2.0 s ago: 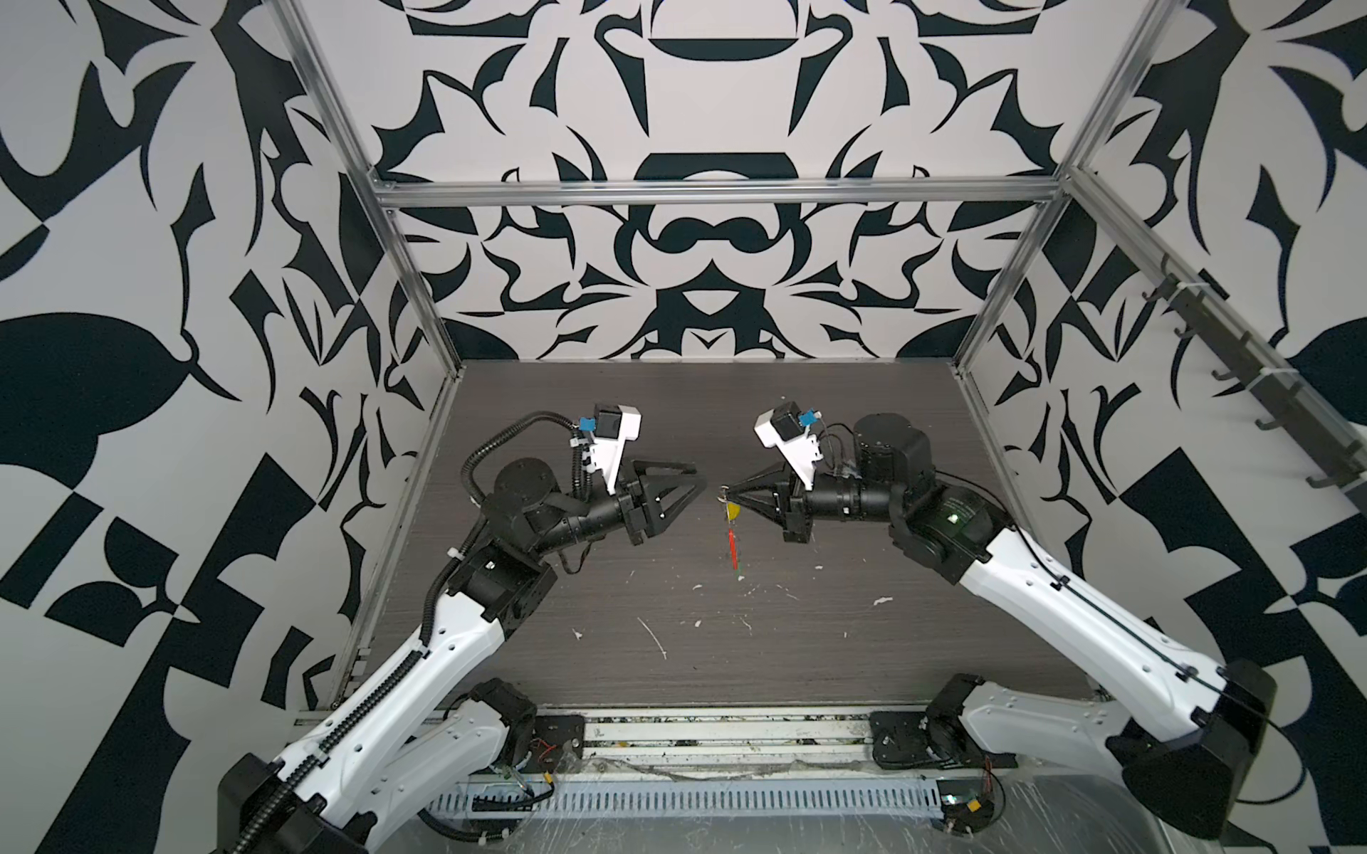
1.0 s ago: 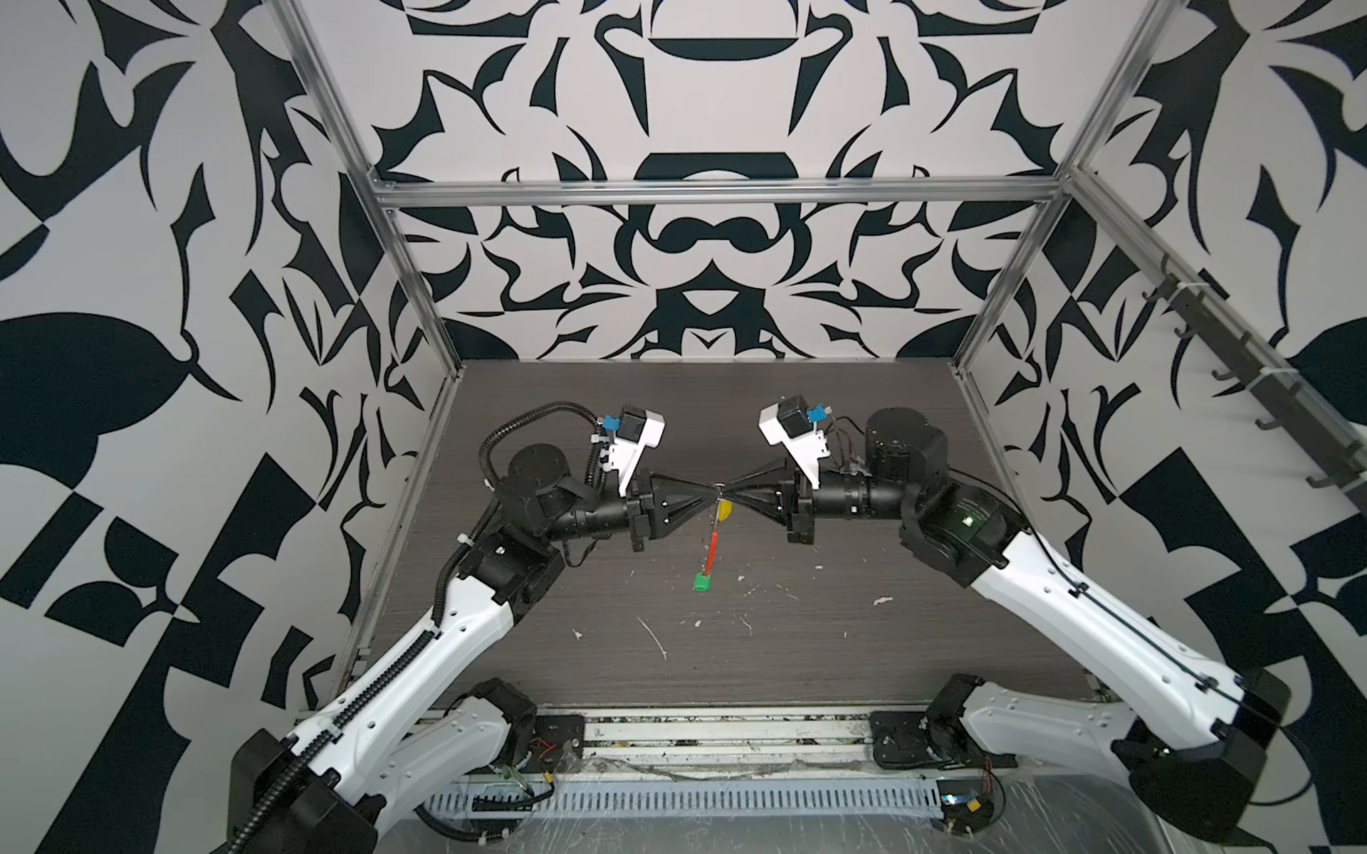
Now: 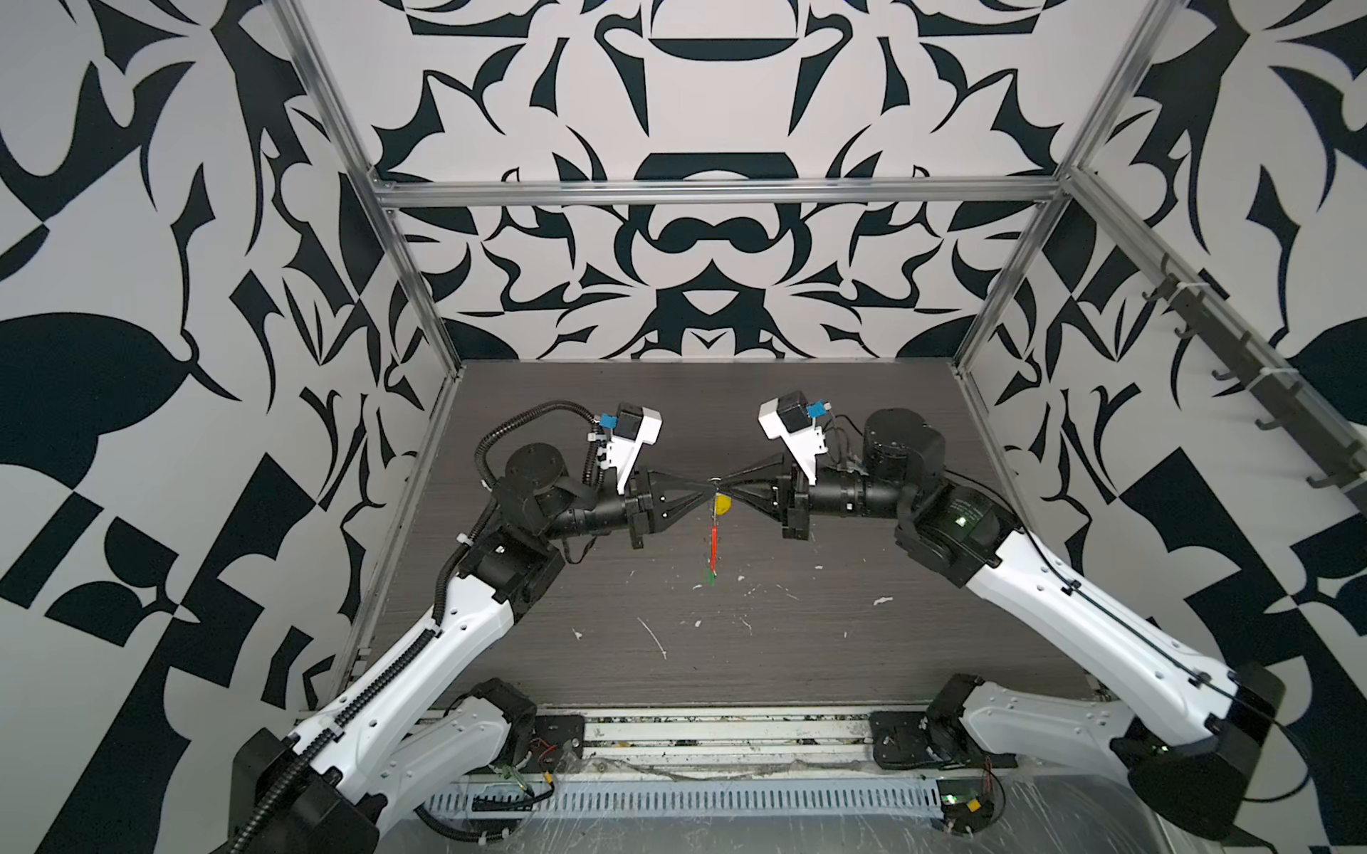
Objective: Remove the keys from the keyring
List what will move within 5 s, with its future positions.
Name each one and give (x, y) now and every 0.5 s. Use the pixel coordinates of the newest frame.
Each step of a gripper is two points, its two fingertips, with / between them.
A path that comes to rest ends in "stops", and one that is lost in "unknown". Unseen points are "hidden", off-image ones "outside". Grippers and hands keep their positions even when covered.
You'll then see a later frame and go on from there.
robot's left gripper: (711, 479)/(712, 479) (701, 464)/(701, 464) (697, 456)/(697, 456) (697, 456)/(697, 456) (695, 462)/(701, 476) (701, 479)/(703, 484) (708, 484)/(708, 484) (698, 470)/(698, 470) (693, 457)/(693, 457) stops
robot's right gripper: (719, 487)/(719, 487) (727, 481)/(734, 463) (712, 466)/(716, 452) (710, 467)/(710, 466) (714, 489)/(714, 489) (718, 499)/(718, 499) (719, 498)/(719, 498) (741, 480)/(748, 459) (726, 482)/(733, 461) (713, 478)/(718, 461) (711, 477)/(712, 476)

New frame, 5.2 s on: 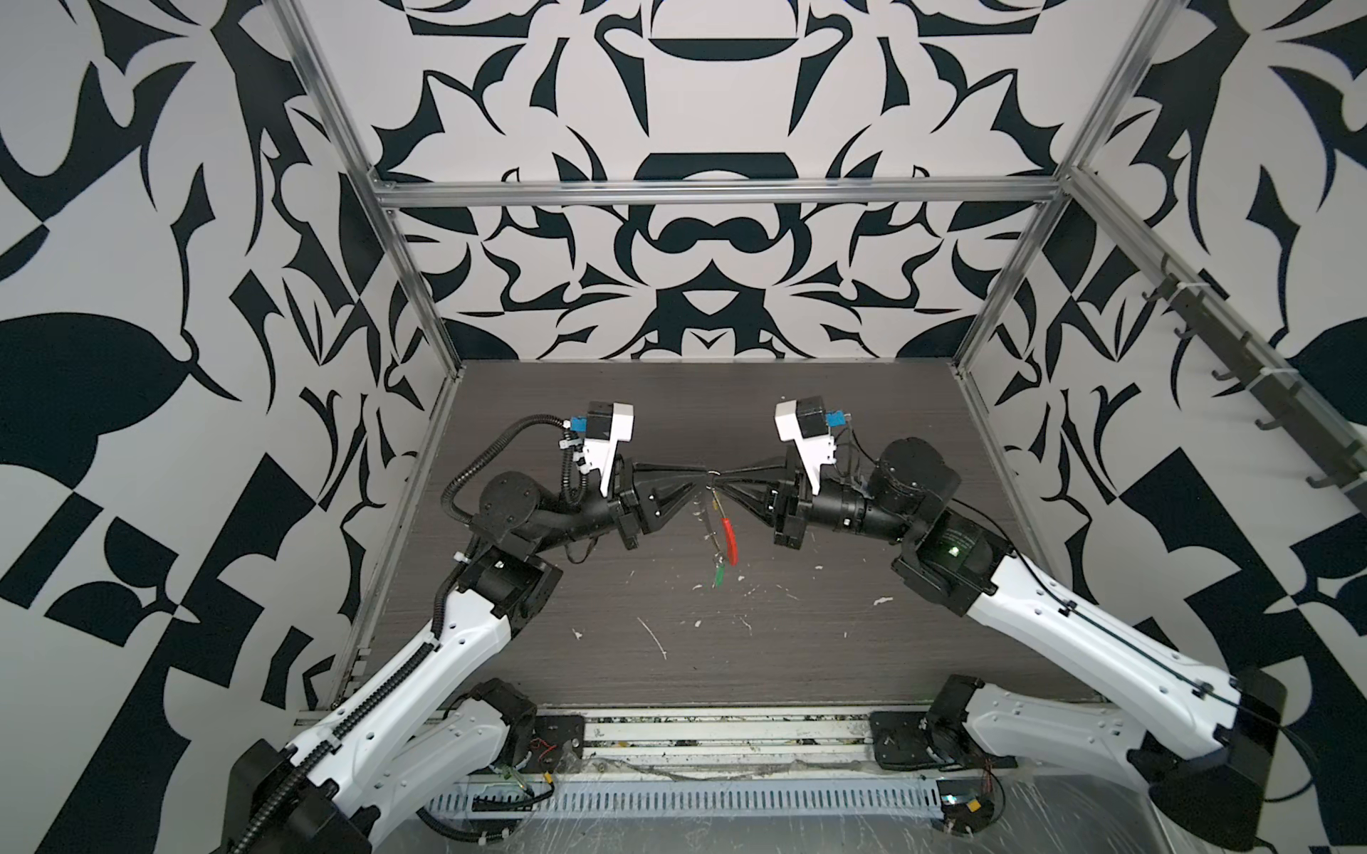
robot's left gripper: (696, 459)/(697, 464) (700, 467)/(704, 480) (707, 485)/(709, 490) (711, 485)/(712, 489) (715, 486)/(715, 487) (709, 481)/(709, 481) (703, 472)/(703, 472) (706, 478)/(706, 478) (701, 468)/(701, 468) (699, 465)/(699, 465) (696, 475)/(696, 475)
robot's right gripper: (713, 481)/(713, 480) (723, 492)/(723, 492) (724, 502)/(724, 502) (723, 502)/(723, 501) (722, 498)/(723, 497) (731, 499)/(740, 475) (726, 510)/(734, 484) (719, 510)/(723, 496) (720, 507)/(720, 506) (713, 516)/(713, 515) (731, 512)/(738, 484)

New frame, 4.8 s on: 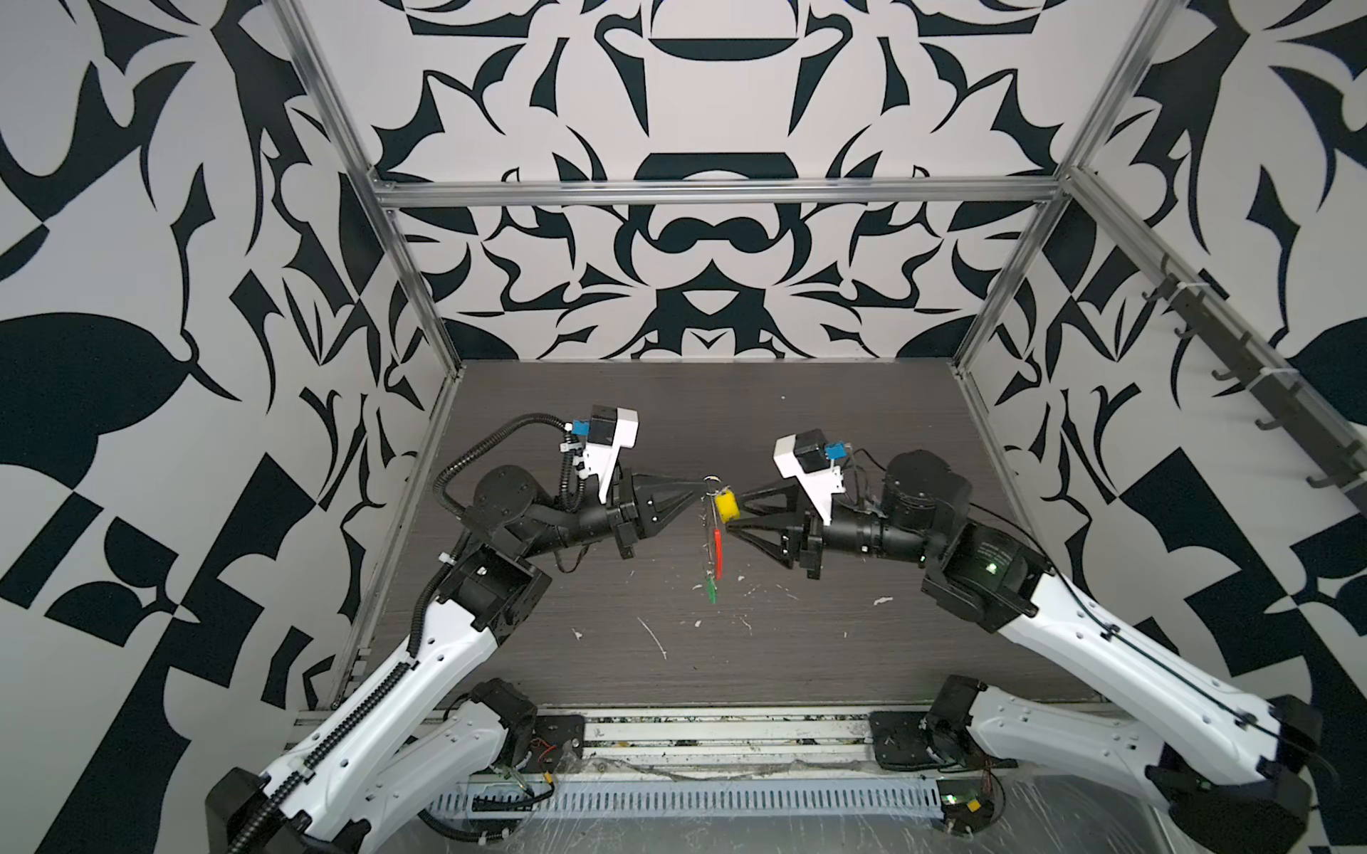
yellow-capped key: (726, 504) (717, 511) (714, 514) (720, 518) (724, 529) (724, 531) (728, 524) (722, 510) (722, 506) (718, 515) (707, 521)
green-capped key: (713, 591) (715, 582) (707, 579) (707, 592) (716, 599) (731, 598) (711, 595) (705, 585) (709, 589) (707, 572) (683, 572)
robot's left gripper: (697, 472)/(698, 472) (696, 478)/(696, 478) (695, 478)/(695, 479) (696, 477)/(700, 491) (709, 487)/(712, 497) (714, 494)/(716, 498) (713, 487)/(713, 487) (705, 474)/(705, 474) (705, 475)/(705, 476) (699, 463)/(699, 463) (699, 463)/(699, 463)
robot's right gripper: (727, 526)/(733, 503) (715, 498)/(718, 475) (714, 500)/(714, 494) (715, 500)/(715, 500) (720, 511)/(720, 510) (719, 514)/(719, 514) (718, 510)/(722, 493) (729, 511)/(736, 484) (719, 508)/(723, 494) (717, 510)/(717, 509) (705, 519)/(706, 518)

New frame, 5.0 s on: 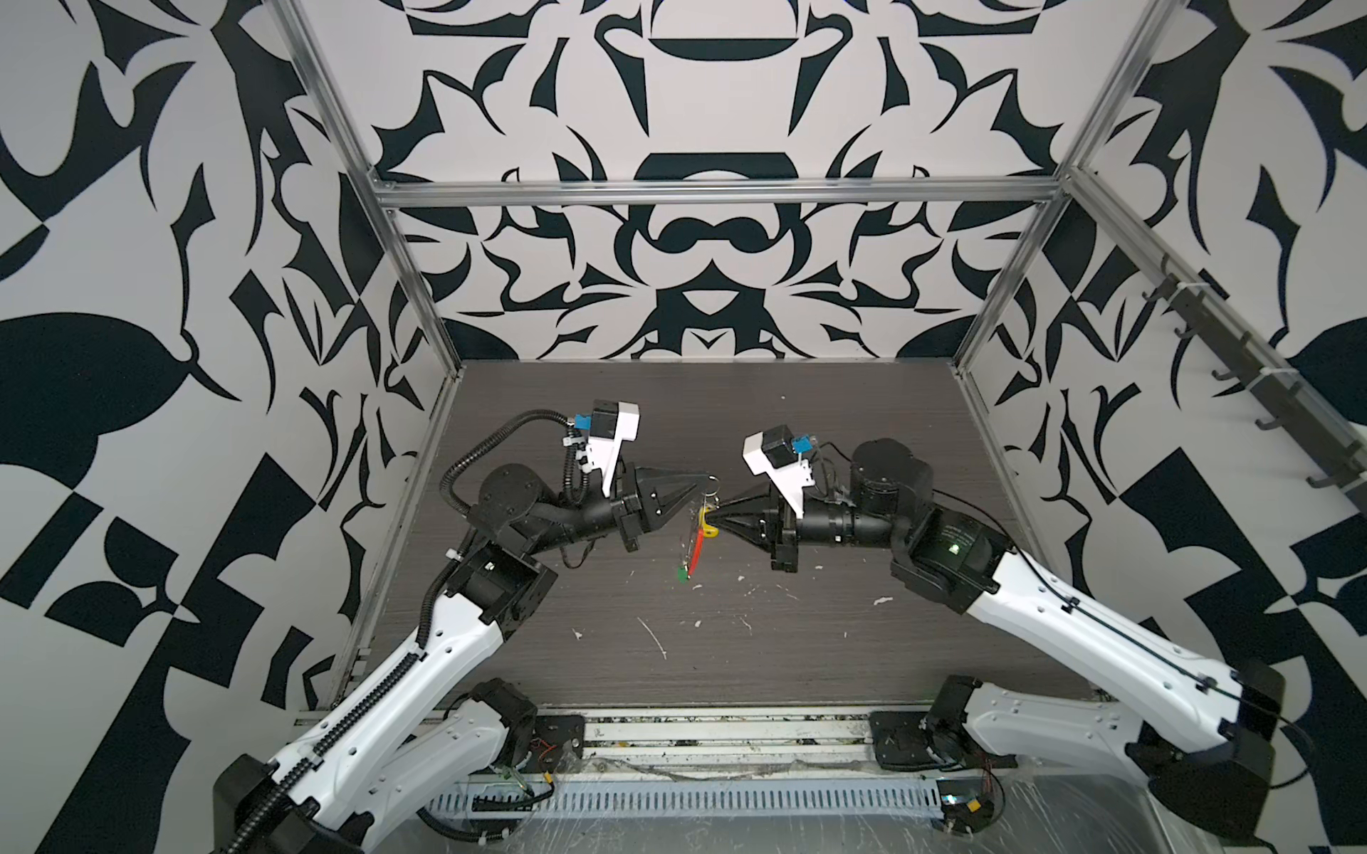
large metal keyring with red sleeve: (698, 536) (707, 536) (702, 538) (713, 543) (709, 544) (704, 541) (713, 550) (709, 568) (711, 566) (718, 557) (713, 542)
green-capped key: (683, 572) (696, 578) (697, 582) (717, 586) (708, 589) (693, 585) (712, 590) (698, 613) (704, 607) (722, 602) (706, 585)
robot's left gripper: (699, 463)/(699, 463) (700, 465)/(700, 465) (696, 466)/(696, 466) (697, 474)/(697, 474) (697, 477)/(697, 477) (697, 476)/(697, 476) (694, 484)/(699, 496) (703, 498)/(707, 505) (707, 506)/(708, 510) (702, 499)/(702, 499) (696, 482)/(696, 482)
robot's right gripper: (705, 519)/(706, 518) (707, 519)/(707, 518) (718, 529)/(724, 505) (713, 489)/(718, 468) (710, 491)/(711, 482) (709, 494)/(709, 493) (717, 506)/(717, 505) (717, 517)/(717, 517) (717, 520)/(717, 520) (719, 518)/(721, 497) (727, 513)/(734, 488)

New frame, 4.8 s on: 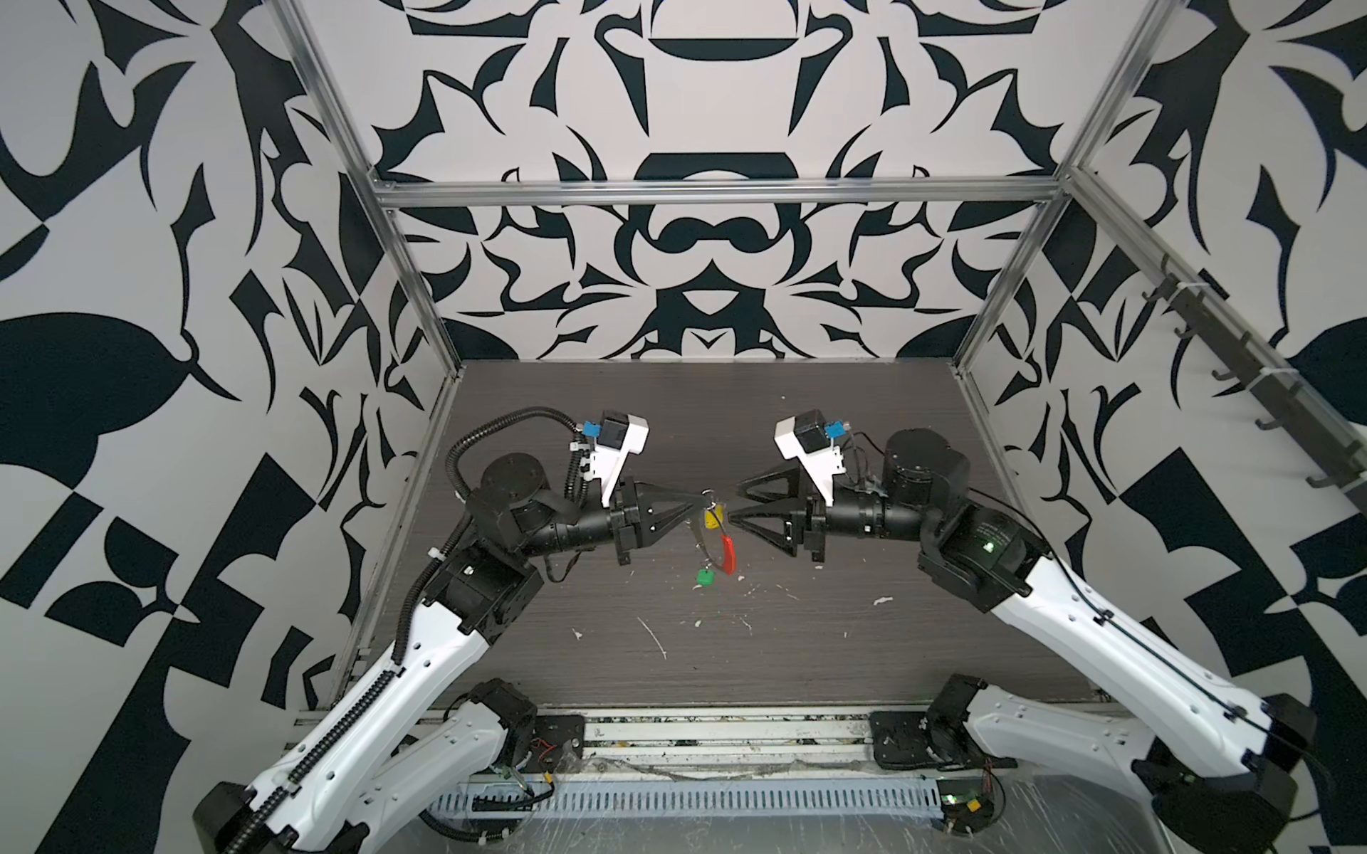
robot's right gripper: (730, 516)/(736, 490) (724, 517)/(729, 491) (715, 522)/(715, 515) (711, 526)/(711, 525) (705, 532)/(705, 531) (707, 540)/(708, 525) (723, 501)/(726, 477) (709, 494)/(708, 480) (709, 497)/(708, 492) (708, 495)/(708, 495) (713, 509)/(713, 509)

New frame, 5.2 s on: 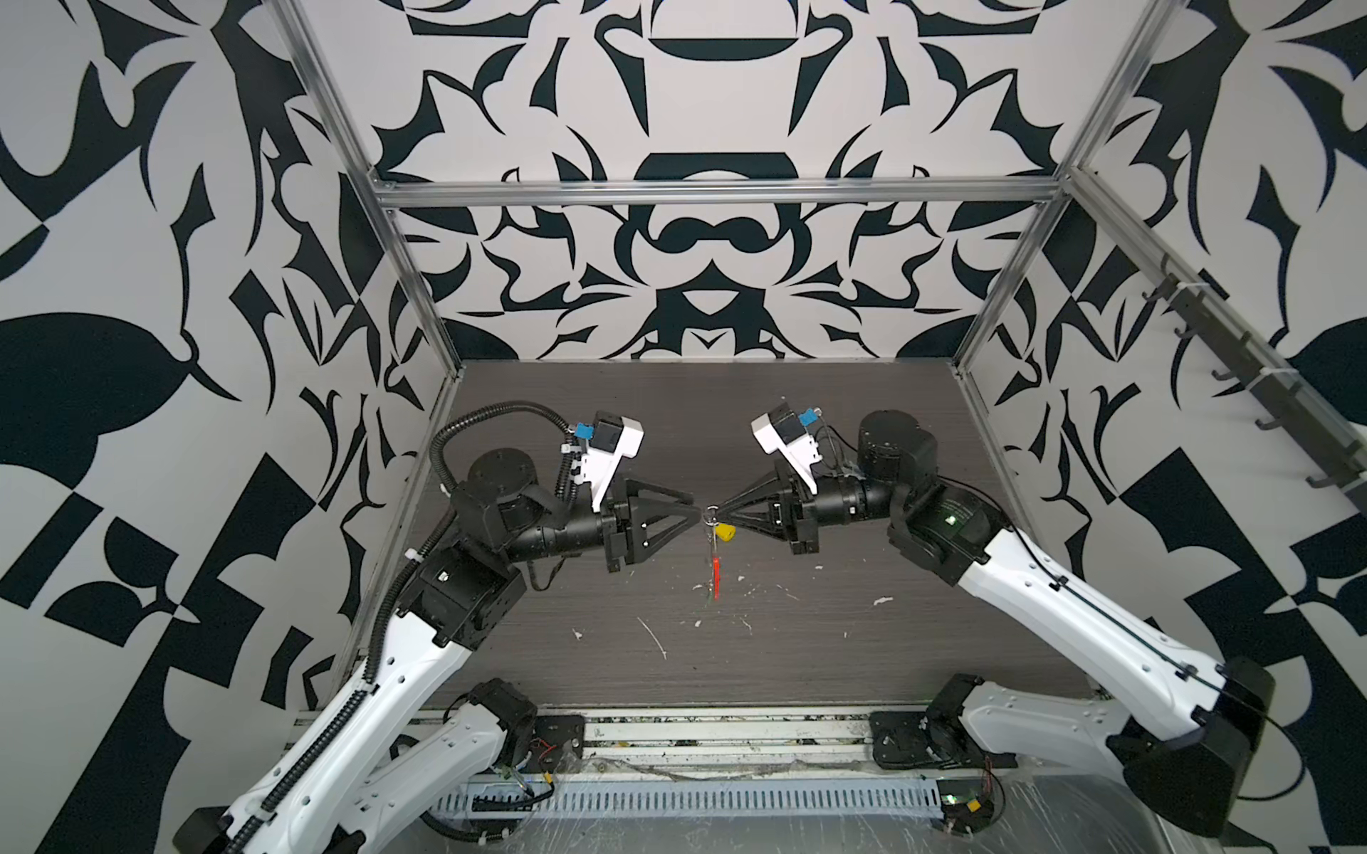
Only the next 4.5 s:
robot's left gripper: (686, 486)/(693, 501) (701, 501)/(705, 508) (704, 503)/(707, 507) (707, 506)/(709, 508) (708, 506)/(709, 506) (699, 493)/(699, 494) stops
robot's right gripper: (717, 515)/(717, 515) (716, 524)/(716, 524) (715, 520)/(715, 520) (715, 521)/(715, 521) (715, 519)/(715, 518) (731, 518)/(736, 491) (717, 531)/(720, 504) (708, 533)/(709, 511) (707, 530)/(707, 519) (707, 528)/(707, 526)

